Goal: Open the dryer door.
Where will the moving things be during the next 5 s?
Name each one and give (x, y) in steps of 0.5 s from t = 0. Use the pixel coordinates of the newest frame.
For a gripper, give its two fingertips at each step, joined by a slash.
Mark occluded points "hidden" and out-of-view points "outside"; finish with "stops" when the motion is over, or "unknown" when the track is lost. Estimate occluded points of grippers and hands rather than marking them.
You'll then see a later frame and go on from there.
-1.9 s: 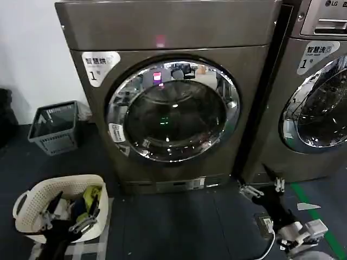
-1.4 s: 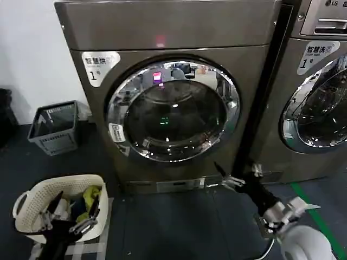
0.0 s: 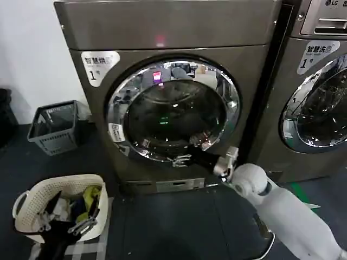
round chrome-rimmed glass dryer door: (173, 112) (173, 112) (173, 112) (173, 112) (173, 112) (173, 112) (173, 112) (172, 113) (172, 118) (172, 124) (175, 135)
left gripper: (61, 191)/(97, 196) (61, 191)/(97, 196) (61, 191)/(97, 195) (60, 190)/(97, 194) (60, 189)/(97, 193) (60, 187)/(98, 191) (59, 183)/(96, 187) (55, 177)/(91, 180) (51, 166)/(85, 169) (51, 155)/(83, 158) (61, 150)/(91, 154)
right gripper: (158, 155)/(179, 133) (143, 154)/(163, 130) (132, 154)/(151, 129) (125, 153)/(143, 129) (118, 152)/(135, 128) (110, 150)/(127, 128) (107, 153)/(124, 129) (107, 158)/(123, 132) (109, 170)/(124, 140) (116, 188)/(127, 153) (132, 213)/(137, 171)

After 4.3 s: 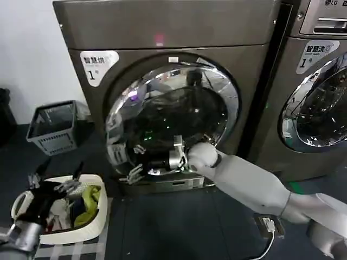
round chrome-rimmed glass dryer door: (172, 121) (171, 130) (179, 142) (192, 150) (205, 157) (228, 161) (253, 165) (264, 166) (270, 166) (287, 165) (298, 160)
left gripper: (50, 158)/(82, 161) (53, 150)/(83, 154) (73, 149)/(103, 154) (110, 153)/(138, 169) (147, 158)/(173, 185) (169, 159)/(193, 191) (190, 159)/(211, 197) (209, 160)/(225, 199) (233, 162)/(248, 202) (255, 158)/(270, 199) (272, 149)/(288, 185)
right gripper: (112, 179)/(125, 146) (123, 202)/(130, 164) (146, 230)/(147, 182) (177, 245)/(167, 195) (208, 259)/(187, 209) (240, 227)/(231, 184) (276, 194)/(273, 160) (316, 179)/(328, 160) outside outside outside

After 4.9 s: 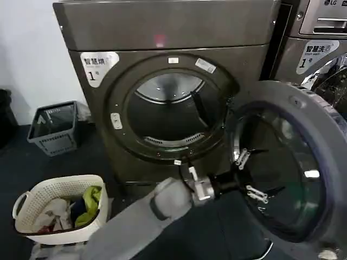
round chrome-rimmed glass dryer door: (297, 162) (305, 153) (305, 140) (305, 129) stops
left gripper: (268, 151)/(285, 187) (284, 141)/(301, 176) (269, 132)/(285, 161) (257, 125)/(272, 149) (257, 126)/(272, 149) (278, 131)/(294, 161) (259, 142)/(275, 177) (200, 160)/(214, 191) (136, 179)/(150, 204) (94, 195)/(105, 213) (74, 203)/(81, 213)

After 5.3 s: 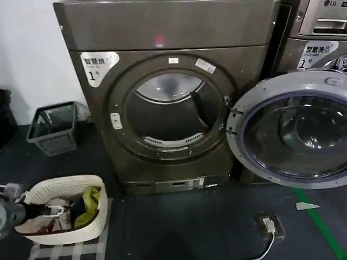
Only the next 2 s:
left gripper: (69, 203)/(75, 209) (65, 210)/(71, 218) (63, 211)/(69, 218) (61, 213)/(66, 218) (62, 216)/(64, 218)

